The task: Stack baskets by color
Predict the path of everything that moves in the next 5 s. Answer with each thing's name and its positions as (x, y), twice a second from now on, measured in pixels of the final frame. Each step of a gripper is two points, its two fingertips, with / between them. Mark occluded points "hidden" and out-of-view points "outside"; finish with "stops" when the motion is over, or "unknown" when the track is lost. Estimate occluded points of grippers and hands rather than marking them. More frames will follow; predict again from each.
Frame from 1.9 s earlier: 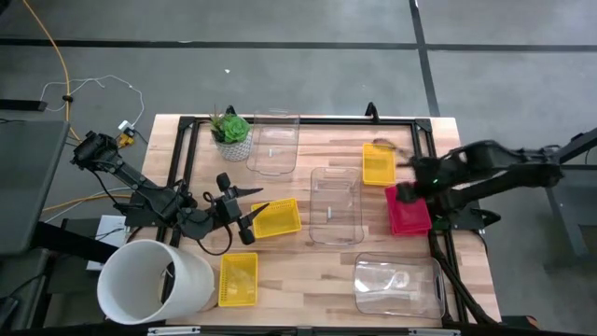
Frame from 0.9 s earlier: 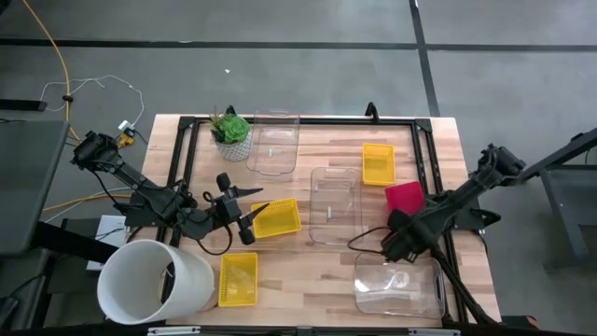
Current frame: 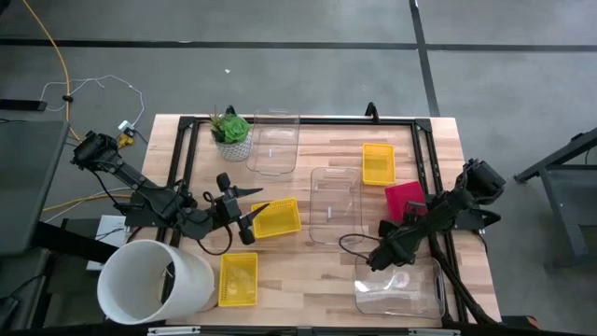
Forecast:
pink basket: (408, 206) (414, 202) (413, 210) (407, 215) (400, 219) stops
pink basket: (408, 209) (409, 213) (408, 215) (404, 218) (400, 221) stops
robot's left gripper: (264, 190)/(270, 203) (264, 190)/(270, 203) (264, 190)/(270, 203) (264, 190)/(270, 203) (264, 190)/(270, 203) (264, 190)/(270, 203) (262, 192)/(267, 205) (262, 211)/(265, 226) (267, 209)/(269, 223) (267, 215)/(267, 227) (248, 238)/(248, 250)
robot's right gripper: (414, 232)/(416, 221) (415, 227)/(415, 226) (413, 235)/(413, 234) (412, 239)/(412, 239) (400, 242)/(400, 242) (404, 243)/(406, 237) (383, 234)/(389, 220) (352, 214)/(354, 199) (355, 207)/(355, 190) stops

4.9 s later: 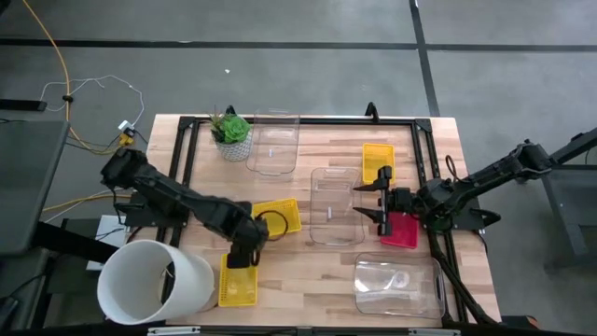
yellow basket: (238, 279) (238, 279) (238, 279) (243, 279) (267, 267) (271, 250) (275, 233) (277, 224) stops
robot's left gripper: (248, 234)/(248, 246) (246, 249)/(245, 261) (245, 251)/(243, 260) (248, 256)/(248, 256) (273, 222)/(273, 222) (260, 196)/(260, 196) (258, 213)/(258, 213) (258, 219)/(258, 219) (254, 219)/(254, 219) (255, 218)/(257, 219) (254, 193)/(260, 198)
robot's right gripper: (353, 207)/(353, 190) (352, 207)/(352, 190) (352, 207)/(352, 190) (352, 207)/(352, 191) (351, 208)/(351, 192) (351, 208)/(351, 192) (351, 205)/(352, 188) (351, 203)/(352, 187) (351, 203)/(352, 187) (351, 203)/(352, 187) (352, 193)/(355, 178)

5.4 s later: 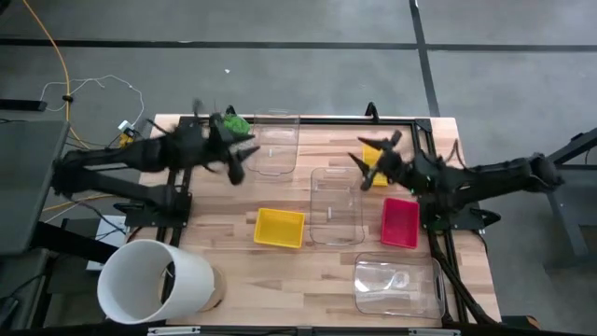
yellow basket: (379, 164) (379, 164) (379, 164) (379, 164) (379, 164) (379, 164) (382, 162) (387, 159) (387, 158) (387, 154) (386, 146)
robot's left gripper: (255, 137)/(260, 147) (251, 124)/(253, 132) (256, 134)/(256, 142) (256, 130)/(257, 138) (259, 135)/(260, 143) (264, 157)/(264, 164) (254, 156)/(253, 163) stops
robot's right gripper: (348, 153)/(357, 139) (358, 113)/(368, 106) (380, 134)/(393, 133) (388, 164)/(400, 162) (388, 160)/(400, 161) (387, 163)/(394, 164) (389, 156)/(390, 156) (398, 123)/(398, 123) (388, 153)/(397, 152) (391, 154)/(402, 152) (393, 159)/(395, 158)

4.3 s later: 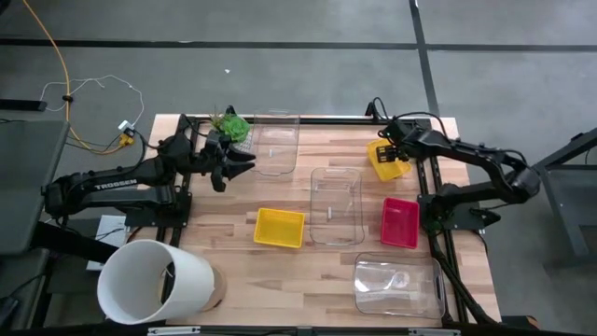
yellow basket: (388, 158) (386, 149) (385, 141) (355, 148) (293, 205) (282, 219) (284, 222) stops
robot's left gripper: (255, 157)/(254, 164) (256, 157)/(255, 164) (256, 157)/(255, 164) (253, 151)/(251, 158) (246, 143)/(244, 151) (246, 144)/(244, 151) (246, 141)/(244, 149) (246, 140)/(244, 148) (250, 143)/(248, 150) (271, 150)/(272, 155) (271, 159)/(269, 164)
robot's right gripper: (391, 154)/(402, 153) (390, 158)/(400, 156) (396, 146)/(396, 146) (362, 141)/(362, 141) (290, 197)/(290, 197) (282, 211)/(282, 211) (289, 211)/(289, 211) (295, 210)/(298, 199) (324, 173)/(329, 163) (327, 166)/(333, 160) (323, 168)/(326, 160)

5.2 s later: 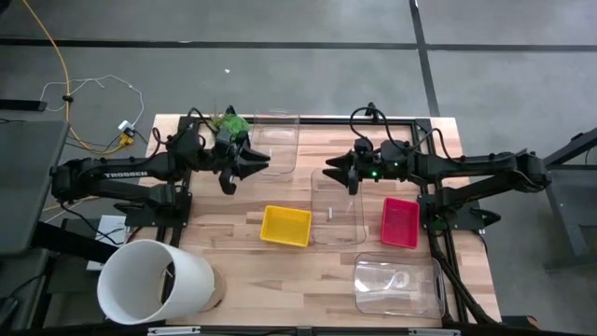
clear plastic bin: (274, 143) (274, 143) (274, 143) (274, 143) (274, 143) (277, 131) (289, 127) (310, 159) (330, 188) (333, 194) (332, 199)
robot's left gripper: (270, 159)/(269, 164) (275, 157)/(274, 164) (271, 168)/(272, 182) (273, 165)/(273, 180) (272, 171)/(271, 183) (273, 171)/(272, 171) (288, 154)/(288, 154) (310, 214)/(310, 214) (333, 232)/(333, 232) (333, 235)/(333, 235) (331, 241)/(331, 241)
robot's right gripper: (323, 171)/(326, 162) (323, 171)/(326, 162) (323, 169)/(326, 161) (338, 153)/(339, 145) (345, 149)/(345, 141) (345, 149)/(345, 141) (364, 136)/(360, 126) (398, 117)/(397, 107) (391, 122)/(391, 113) stops

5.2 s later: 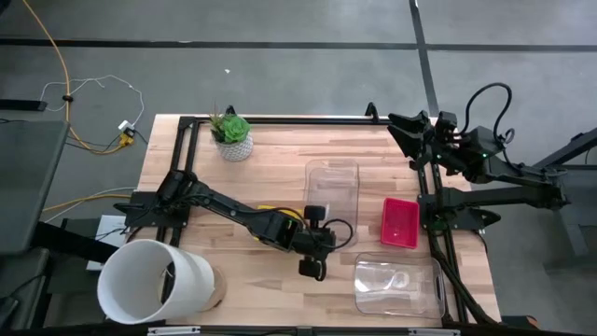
clear plastic bin: (399, 285) (399, 285) (399, 285) (399, 285) (399, 285) (399, 285) (399, 285) (399, 285) (399, 280) (398, 273) (397, 273)
robot's left gripper: (329, 241)/(329, 241) (330, 235)/(329, 241) (332, 217)/(330, 232) (310, 174)/(311, 188) (261, 163)/(259, 176) (234, 156)/(230, 169) (239, 158)/(235, 170) stops
robot's right gripper: (388, 126)/(389, 116) (388, 126)/(389, 116) (388, 127)/(388, 117) (377, 143)/(376, 134) (361, 161)/(359, 151) (355, 164)/(354, 154) (370, 215)/(370, 204) (397, 263)/(398, 248) (395, 268)/(396, 253) (395, 268)/(396, 253) (396, 254)/(398, 239)

